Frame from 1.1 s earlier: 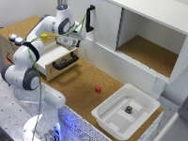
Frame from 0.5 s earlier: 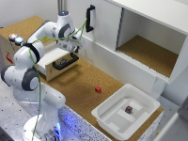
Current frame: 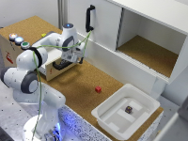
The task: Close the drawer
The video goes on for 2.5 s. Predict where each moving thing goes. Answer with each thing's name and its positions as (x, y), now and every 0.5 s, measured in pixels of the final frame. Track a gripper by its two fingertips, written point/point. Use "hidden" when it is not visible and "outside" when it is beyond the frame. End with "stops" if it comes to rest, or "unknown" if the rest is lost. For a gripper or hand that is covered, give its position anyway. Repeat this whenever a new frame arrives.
gripper: (81, 59)/(72, 57) (82, 66)/(73, 63) (82, 67)/(74, 65) (78, 67)/(75, 66) (74, 65)/(74, 65) (72, 61)/(72, 61)

